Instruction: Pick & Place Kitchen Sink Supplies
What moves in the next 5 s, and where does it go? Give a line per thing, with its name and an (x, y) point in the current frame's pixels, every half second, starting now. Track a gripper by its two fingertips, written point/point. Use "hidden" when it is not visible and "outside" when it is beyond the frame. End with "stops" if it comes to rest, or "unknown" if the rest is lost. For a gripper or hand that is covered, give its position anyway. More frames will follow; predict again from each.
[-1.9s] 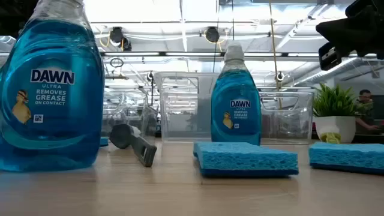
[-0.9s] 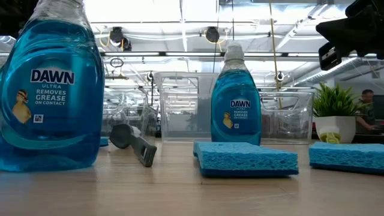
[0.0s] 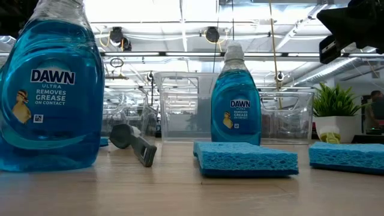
robot's right gripper: (319, 20)/(318, 20) (320, 12)/(319, 12) (318, 2)/(318, 3) outside outside outside outside (259, 4)/(259, 4) (257, 7)/(257, 7) (257, 6)/(256, 6) (260, 11)/(259, 11)

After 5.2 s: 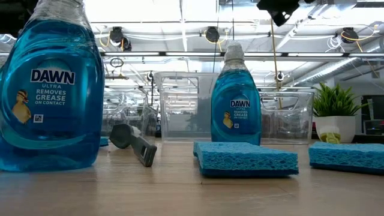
blue dish soap bottle: (236, 100) (236, 100) (236, 100) (236, 100) (236, 99) (237, 83) (240, 17) hidden hidden (251, 25) (263, 51)
robot's right gripper: (259, 1)/(257, 5) (244, 20)/(235, 38) (236, 40)/(228, 56) (227, 58)/(220, 72) (226, 69)/(222, 77) (225, 60)/(222, 67) outside outside outside (254, 4)/(256, 13) (260, 40)/(266, 43)

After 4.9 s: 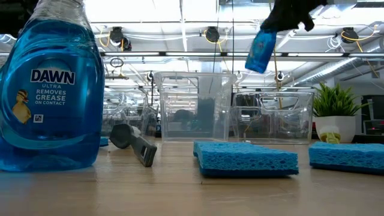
blue dish soap bottle: (263, 44) (266, 78) (267, 95) (267, 107) (267, 112) stops
robot's left gripper: (89, 24)/(78, 7) (89, 24)/(79, 7) (90, 24)/(79, 8) (91, 27)/(83, 12) (91, 27)/(83, 12) (91, 27)/(83, 12) (91, 27)/(83, 12) (91, 27)/(83, 11) (94, 33)/(89, 17) (93, 19)/(88, 2) (99, 40)/(99, 29)
robot's right gripper: (261, 31)/(267, 35) (259, 68)/(265, 69) (259, 93)/(266, 94) (259, 99)/(267, 101) (254, 93)/(265, 96) (253, 60)/(263, 66) (263, 23)/(267, 31) (271, 13)/(270, 14) outside (301, 21)/(301, 21) (302, 23)/(302, 23)

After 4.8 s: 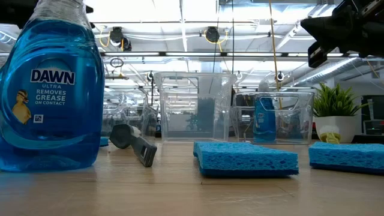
blue dish soap bottle: (25, 101) (25, 101) (25, 101) (25, 101) (25, 101) (25, 101) (25, 101) (25, 101) hidden hidden (31, 75)
robot's left gripper: (98, 27)/(95, 14) (90, 38)/(88, 27) (35, 11)/outside (32, 5)/outside (15, 32)/outside (33, 38)/(31, 11) (30, 58)/(22, 46) (17, 74)/(5, 70) (23, 84)/(17, 82) (26, 84)/(22, 83) (24, 67)/(21, 63)

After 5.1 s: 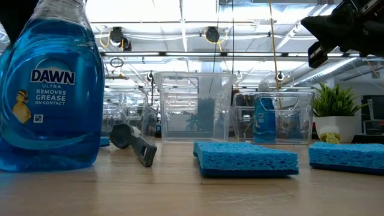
blue dish soap bottle: (31, 75) (109, 8) hidden hidden hidden (218, 1) (232, 22) (242, 36) (251, 48) (258, 55) (264, 52)
robot's left gripper: (25, 59)/(21, 53) (101, 1)/outside outside outside outside outside (216, 19)/(225, 11) (229, 45)/(238, 40) (238, 50)/(247, 46) (242, 47)/(250, 43) (246, 44)/(254, 39)
robot's right gripper: (302, 21)/(302, 21) (302, 21)/(302, 21) (302, 21)/(302, 21) (302, 21)/(302, 21) (302, 21)/(302, 21) (302, 21)/(302, 21) (302, 21)/(302, 21) (302, 21)/(302, 21) (302, 21)/(302, 21) (294, 19)/(292, 24) (291, 7)/(283, 21)

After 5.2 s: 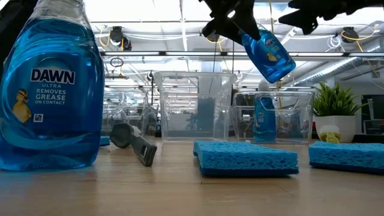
blue dish soap bottle: (266, 51) (270, 49) (271, 47) (272, 46) (273, 44) (274, 33) (277, 13) hidden hidden hidden (263, 35)
robot's left gripper: (247, 42)/(255, 37) (249, 40)/(257, 34) (250, 39)/(258, 33) (251, 39)/(259, 33) (251, 38)/(262, 28) (232, 14)/outside (193, 21)/(206, 10) (188, 33)/(201, 26) (187, 34)/(200, 28) (179, 30)/(192, 25) (162, 23)/(174, 17)
robot's right gripper: (286, 7)/(277, 22) (278, 21)/(269, 37) (267, 32)/(261, 47) (263, 39)/(259, 47) (264, 38)/(261, 43) (265, 32)/(264, 37) outside outside outside (258, 19)/(260, 25) (258, 45)/(260, 50)

